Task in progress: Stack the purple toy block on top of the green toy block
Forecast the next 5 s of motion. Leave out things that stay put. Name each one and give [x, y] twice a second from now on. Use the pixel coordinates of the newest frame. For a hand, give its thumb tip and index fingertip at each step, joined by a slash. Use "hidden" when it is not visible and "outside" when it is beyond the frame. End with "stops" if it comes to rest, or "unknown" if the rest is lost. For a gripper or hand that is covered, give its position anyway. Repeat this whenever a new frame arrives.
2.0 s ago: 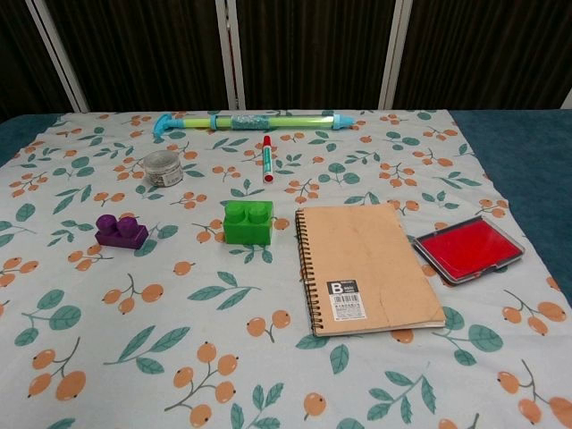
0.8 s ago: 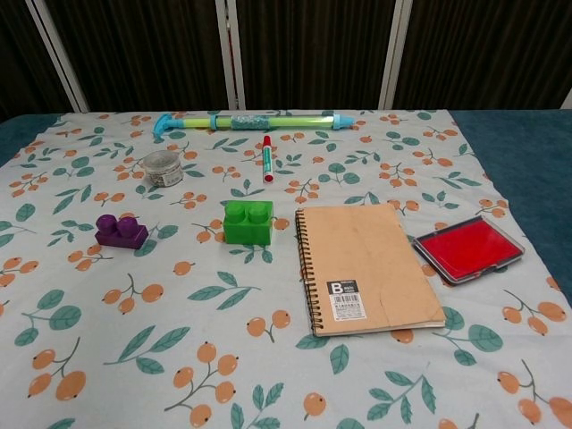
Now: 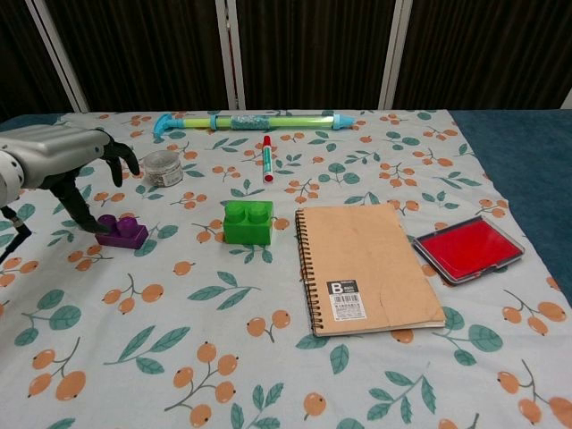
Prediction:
five-fingered robot hand: [106, 231]/[119, 185] [107, 240]/[116, 196] [117, 247]/[126, 206] [107, 254]/[111, 214] [113, 259]/[117, 219] [118, 256]/[117, 220] [119, 255]/[116, 223] [115, 255]/[111, 225] [113, 253]/[112, 224] [111, 253]/[109, 225] [109, 252]/[107, 224]

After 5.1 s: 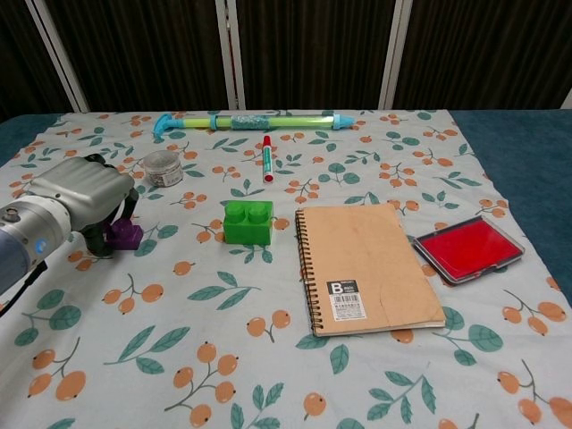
purple toy block: [118, 234] [115, 233] [117, 231] [118, 231] [117, 232] [114, 232] [110, 231] [109, 223] [126, 212] [146, 181] [171, 146]
five-fingered robot hand: [108, 252]/[106, 224] [102, 249]/[103, 223] [104, 248]/[105, 222] [109, 249]/[111, 222] [111, 249]/[115, 222] [108, 251]/[115, 223] [106, 250]/[113, 222] [106, 241]/[110, 214] [126, 229]/[123, 201] [149, 197]/[143, 167] [173, 164]/[170, 132]

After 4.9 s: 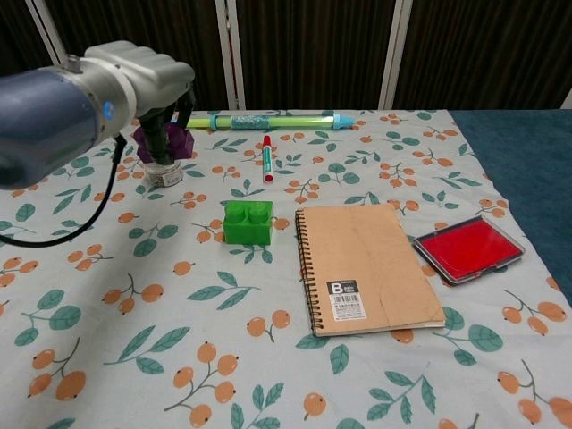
purple toy block: [164, 144] [208, 156] [218, 168] [229, 189] [236, 198] [246, 202] [247, 204] [240, 208] [236, 209] [231, 205] [229, 202]
green toy block: [248, 223] [248, 223] [248, 223] [248, 223] [248, 223] [248, 223] [249, 223] [244, 223] [242, 222] [236, 220] [235, 218]
five-fingered robot hand: [166, 162]/[163, 131] [209, 176]/[208, 142] [219, 188]/[220, 154] [227, 207]/[231, 175] [233, 216]/[239, 185] [243, 220]/[248, 189] [244, 222]/[249, 191] [237, 227]/[243, 195] [233, 232]/[239, 197] [225, 232]/[234, 193] [213, 220]/[229, 167]

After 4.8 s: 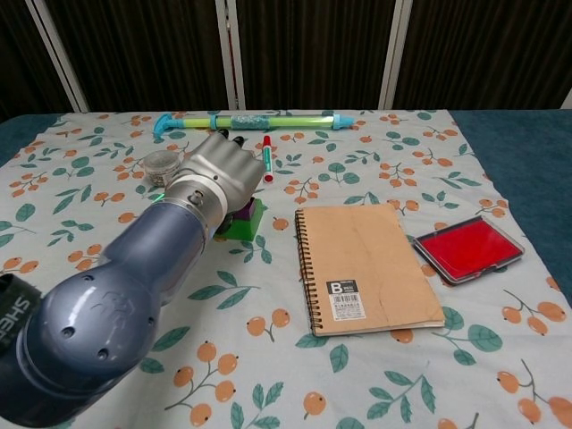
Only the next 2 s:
five-fingered robot hand: [221, 231]/[233, 180] [202, 204]/[223, 147] [185, 205]/[214, 140] [155, 233]/[189, 158] [123, 239]/[158, 156]

